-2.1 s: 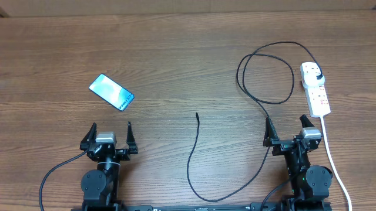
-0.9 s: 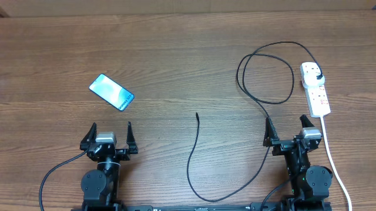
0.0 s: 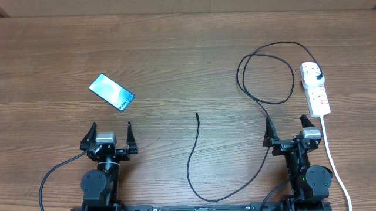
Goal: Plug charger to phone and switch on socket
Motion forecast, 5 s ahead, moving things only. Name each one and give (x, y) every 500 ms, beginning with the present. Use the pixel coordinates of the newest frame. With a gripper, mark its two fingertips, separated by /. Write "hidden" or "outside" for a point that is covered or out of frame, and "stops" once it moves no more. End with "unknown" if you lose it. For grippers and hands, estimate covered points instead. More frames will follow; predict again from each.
robot's left gripper: (96, 124)/(128, 123) (96, 124)/(128, 123) (96, 124)/(128, 123) (96, 124)/(128, 123) (96, 124)/(128, 123) (96, 124)/(128, 123) (98, 130)/(130, 130) (82, 122)/(119, 121) (85, 106)/(120, 103) (112, 111)/(142, 107) (122, 112)/(149, 105)

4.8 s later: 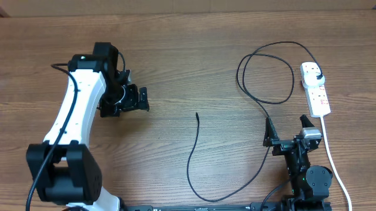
robot's left gripper: (121, 114)/(148, 108) (123, 110)/(146, 102) (117, 111)/(143, 98) (114, 113)/(137, 95) (100, 111)/(120, 89) (95, 111)/(114, 88) (97, 108)/(115, 85) (106, 102)/(123, 83) (111, 102)/(127, 84) (110, 104)/(124, 85) (108, 99)/(125, 81)

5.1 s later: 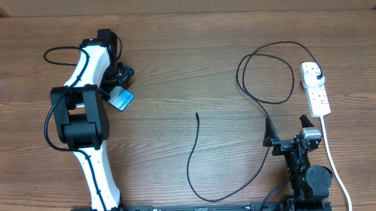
robot's left gripper: (108, 99)/(125, 81) (107, 106)/(125, 89) (105, 103)/(122, 86) (105, 103)/(122, 86) (105, 103)/(122, 86) (105, 103)/(122, 86) (106, 99)/(124, 83) stops

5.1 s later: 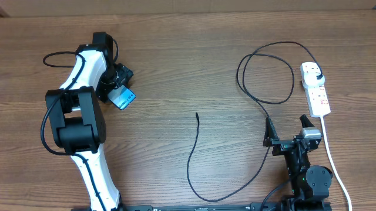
blue-screen smartphone: (113, 91) (113, 91) (115, 90) (115, 90) (115, 90) (115, 90) (117, 92) (120, 83) (143, 82) (159, 83) (163, 81)
robot's left gripper: (109, 100)/(127, 82) (109, 100)/(127, 82) (111, 99)/(126, 83) (112, 98)/(125, 84) (112, 97)/(125, 84) (112, 97)/(125, 84) (113, 100)/(127, 87) (115, 88)/(128, 73) (144, 87)/(153, 67) (158, 93)/(164, 71) (163, 89)/(167, 65)

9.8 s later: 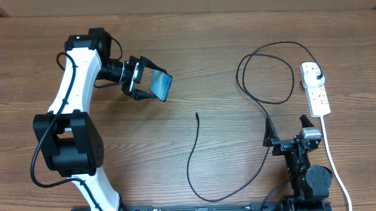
blue-screen smartphone: (160, 85) (159, 86) (158, 87) (157, 87) (157, 90) (161, 94) (180, 96) (192, 98) (199, 100) (204, 101) (206, 102)
robot's left gripper: (158, 94)/(164, 72) (157, 94)/(164, 73) (156, 94)/(163, 73) (156, 94)/(163, 74) (152, 100)/(162, 80) (164, 104)/(174, 85) (181, 106)/(190, 86) (192, 108)/(201, 89) (204, 108)/(213, 89) (206, 110)/(215, 90) (208, 111)/(217, 92)
robot's right gripper: (269, 118)/(301, 116) (265, 119)/(294, 116) (264, 119)/(293, 113) (246, 94)/(268, 91) (231, 87)/(241, 94) (227, 89)/(235, 102) (210, 97)/(223, 107) (205, 100)/(220, 109) (207, 101)/(220, 109) (209, 102)/(218, 108) (212, 104)/(215, 106)

